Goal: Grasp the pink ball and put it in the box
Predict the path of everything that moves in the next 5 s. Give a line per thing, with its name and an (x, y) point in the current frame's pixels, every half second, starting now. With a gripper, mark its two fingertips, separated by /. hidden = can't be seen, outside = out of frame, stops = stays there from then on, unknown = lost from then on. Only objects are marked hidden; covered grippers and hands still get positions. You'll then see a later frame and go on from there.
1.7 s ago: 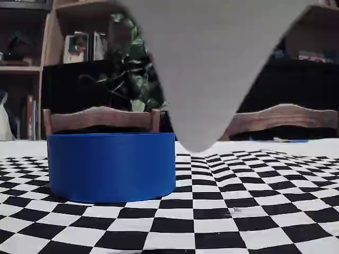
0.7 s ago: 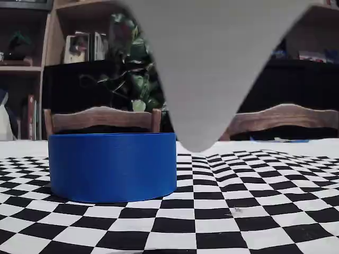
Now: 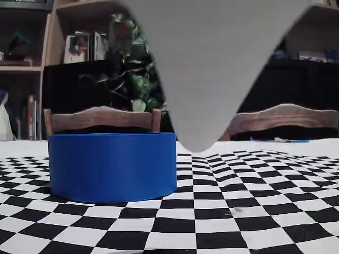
robot gripper: (195, 147)/(197, 150) (195, 147)/(197, 150) (195, 147)/(197, 150) (195, 147)/(197, 150) (194, 119)/(197, 122) (194, 73)/(197, 76) (193, 45)/(197, 48) outside outside outside outside

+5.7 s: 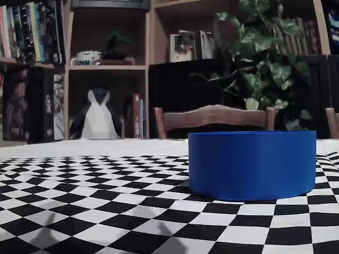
pink faceted ball: hidden hidden (68, 182) (101, 182) (134, 182) (141, 182) (148, 182) (152, 182) stops
robot gripper: outside outside outside outside outside outside outside outside (110, 26)/(209, 23) (112, 34)/(209, 30) (113, 46)/(208, 43)

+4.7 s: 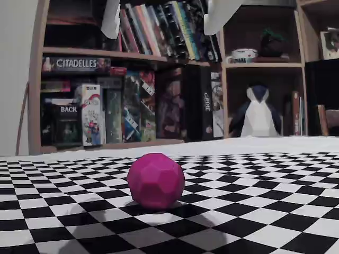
pink faceted ball: (156, 181) (150, 181) (144, 181) (140, 181) (140, 181) (139, 181) (140, 181) (140, 181) (141, 180) (145, 181) (149, 181)
robot gripper: (113, 37)/(208, 34) (113, 53)/(208, 50) (113, 68)/(209, 65) (113, 83)/(209, 81) (115, 99)/(208, 96) (116, 114)/(208, 111) (116, 128)/(208, 125) (116, 142)/(209, 139) (116, 156)/(210, 153) (117, 162)/(209, 161) (118, 168)/(209, 167)

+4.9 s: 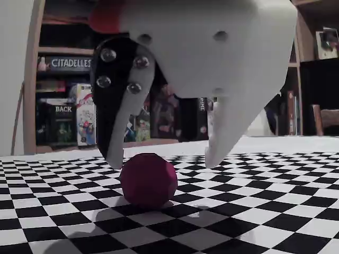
pink faceted ball: (148, 181) (150, 181) (153, 180) (154, 180) (156, 180) (156, 180) (157, 180) (158, 180) (158, 180) (164, 179) (170, 179)
robot gripper: (118, 167)/(209, 166) (119, 171)/(209, 170) (120, 175)/(208, 174) (121, 177)/(208, 176) (123, 179)/(207, 177) (123, 181)/(207, 179) (123, 183)/(207, 182) (123, 185)/(207, 184) (123, 187)/(207, 187) (130, 189)/(207, 188) (136, 191)/(207, 189)

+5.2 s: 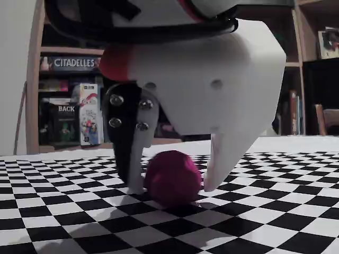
pink faceted ball: (173, 178) (175, 163) (177, 136) (176, 93) (175, 63) (174, 51) (174, 41) (175, 32) (175, 27) (174, 23) (174, 20)
robot gripper: (139, 192)/(207, 190) (143, 178)/(207, 176) (146, 152)/(207, 150) (145, 108)/(206, 106) (145, 77)/(205, 75) (144, 66)/(204, 63) (145, 55)/(204, 53) (145, 47)/(205, 44) (146, 42)/(205, 40) (144, 38)/(204, 36) (143, 35)/(204, 33)

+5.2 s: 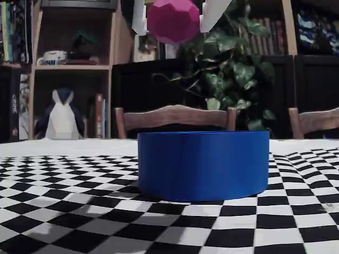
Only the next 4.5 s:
pink faceted ball: (173, 19) (174, 31) (174, 43) (175, 53) (175, 60) (175, 69) (176, 80) (176, 84) (176, 87) (176, 95)
robot gripper: (142, 34)/(203, 31) (143, 46)/(204, 43) (144, 58)/(204, 56) (145, 68)/(204, 66) (146, 75)/(204, 73) (147, 84)/(203, 81) (148, 94)/(203, 92) (148, 98)/(203, 96) (149, 101)/(202, 98) (150, 108)/(202, 106)

